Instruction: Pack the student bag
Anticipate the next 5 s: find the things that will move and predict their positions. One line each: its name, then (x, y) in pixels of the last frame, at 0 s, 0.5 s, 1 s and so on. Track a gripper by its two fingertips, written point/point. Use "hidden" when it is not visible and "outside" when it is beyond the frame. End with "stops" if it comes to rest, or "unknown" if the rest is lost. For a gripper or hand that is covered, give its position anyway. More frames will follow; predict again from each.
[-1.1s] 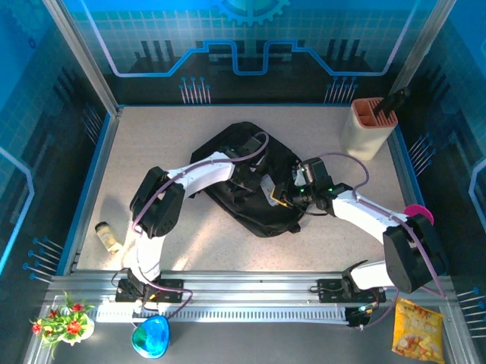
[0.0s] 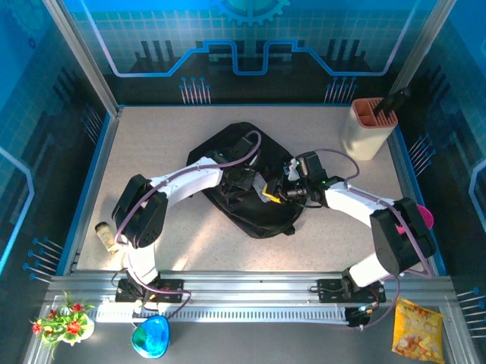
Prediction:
small gray packet: (262, 187) (255, 182) (258, 178) hidden hidden hidden hidden hidden hidden hidden hidden
robot's left gripper: (243, 178)/(245, 178) (237, 174)/(247, 178) (204, 166)/(226, 163) (198, 174)/(219, 165) (196, 178)/(217, 168) (187, 180)/(206, 167) (177, 182)/(194, 167) (174, 184)/(191, 168) stops
robot's right gripper: (265, 193)/(267, 195) (254, 178)/(259, 183) (263, 177)/(273, 183) (262, 180)/(269, 183) (248, 176)/(252, 178) (254, 172)/(266, 172) (227, 186)/(236, 176) (222, 194)/(227, 181) (225, 189)/(229, 180) (226, 182)/(232, 173) (225, 185)/(233, 175)

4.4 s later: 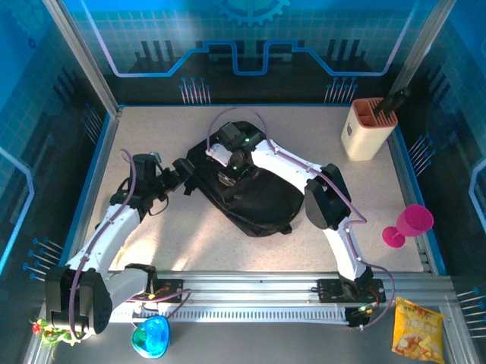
black backpack: (248, 178) (248, 178) (248, 178) (248, 178) (248, 178) (248, 178) (250, 173) (252, 167) (254, 161) stops
robot's left gripper: (173, 184)/(190, 168) (173, 184)/(190, 168) (173, 186)/(190, 169) (176, 188)/(193, 171) (202, 188)/(210, 178) (218, 188)/(222, 182) (221, 186)/(221, 185) (222, 178)/(222, 178) (213, 148)/(223, 141) (162, 168)/(186, 157) (144, 177)/(171, 169)
robot's right gripper: (226, 180)/(232, 172) (225, 183)/(233, 173) (225, 189)/(232, 182) (229, 184)/(229, 183) (231, 179)/(231, 179) (231, 179)/(231, 179) (259, 165)/(260, 165) (276, 154)/(276, 153) (276, 145)/(290, 146) (316, 152)/(346, 155) (340, 184)/(368, 189)

